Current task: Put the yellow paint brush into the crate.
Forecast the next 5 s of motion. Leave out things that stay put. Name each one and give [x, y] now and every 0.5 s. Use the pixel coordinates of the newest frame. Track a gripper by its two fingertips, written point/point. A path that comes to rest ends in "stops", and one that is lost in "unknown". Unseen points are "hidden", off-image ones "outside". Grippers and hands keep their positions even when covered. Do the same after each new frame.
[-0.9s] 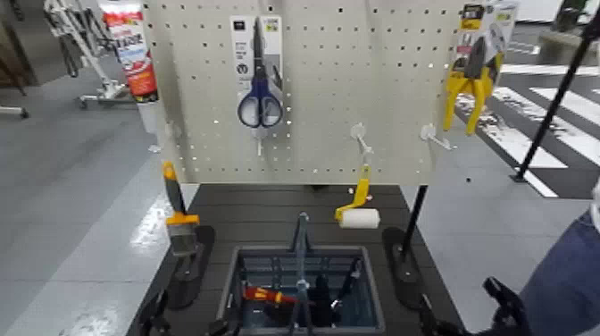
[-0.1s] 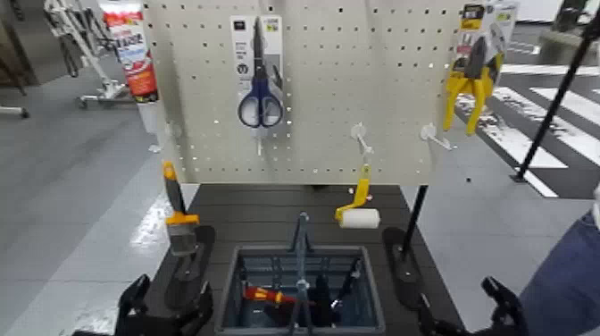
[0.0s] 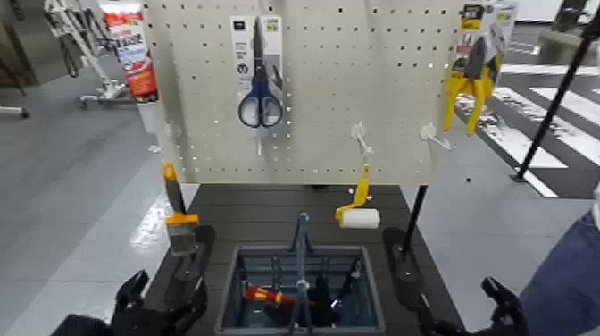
yellow and grey paint brush: [179, 214] [179, 214] [179, 214] [179, 214] [179, 214] [180, 212] [181, 211] [186, 212] [186, 211] [185, 206] [191, 205]
left gripper: [143, 272]/[202, 279] [151, 249]/[198, 254] [127, 217]/[172, 230] [121, 200]/[161, 214] [129, 187]/[161, 201] [155, 181]/[181, 195] [182, 175]/[200, 190] [190, 178]/[196, 183] [189, 177]/[195, 182] [189, 172]/[195, 175] [196, 170]/[202, 175]
right gripper: [421, 295]/[487, 280] [419, 295]/[484, 280] [418, 294]/[481, 279] [412, 290]/[474, 275] [406, 288]/[468, 272] [402, 286]/[463, 270] [398, 285]/[458, 268] [398, 285]/[458, 268] [398, 285]/[458, 268] [400, 286]/[461, 269] [403, 287]/[464, 270]

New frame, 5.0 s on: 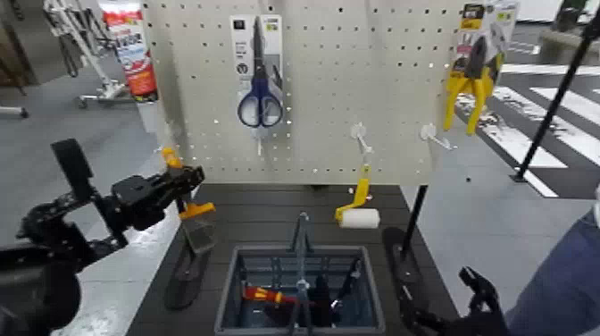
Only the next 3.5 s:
yellow and grey paint brush: [191, 205] [217, 204] [243, 220] [263, 241] [273, 271] [273, 302] [257, 302] [256, 301]
left gripper: [196, 170]/[202, 175] [221, 169]/[228, 174] [243, 184]/[250, 189] [262, 205]/[269, 209] [274, 222]/[283, 229] [274, 231]/[291, 244] [257, 236]/[282, 256] [233, 245]/[271, 268]

